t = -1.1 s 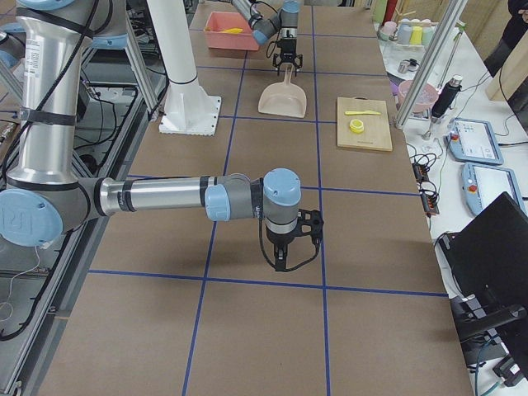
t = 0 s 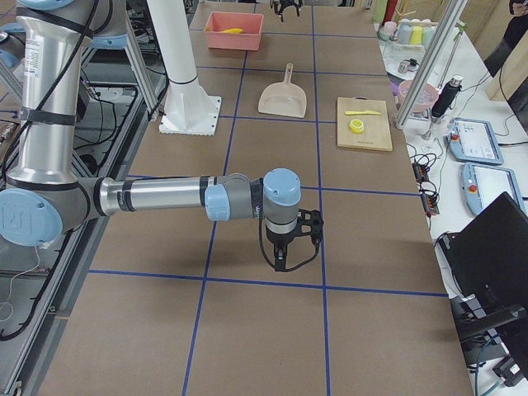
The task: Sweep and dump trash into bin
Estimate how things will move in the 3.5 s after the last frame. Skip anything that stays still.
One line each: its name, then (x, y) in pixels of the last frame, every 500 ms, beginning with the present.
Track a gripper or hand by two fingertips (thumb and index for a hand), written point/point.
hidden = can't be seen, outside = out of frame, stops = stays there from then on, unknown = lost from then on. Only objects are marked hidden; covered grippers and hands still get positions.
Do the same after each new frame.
person's hand: (517, 7)/(514, 12) (517, 6)/(512, 9) (506, 13)/(501, 16) (493, 20)/(488, 24) (480, 28)/(476, 32) (485, 22)/(480, 27) (486, 21)/(481, 25) (474, 36)/(466, 37)
robot's left gripper: (296, 20)/(282, 25) outside/(274, 6) outside outside outside/(278, 1) outside/(281, 2) outside/(285, 3) outside/(288, 3)

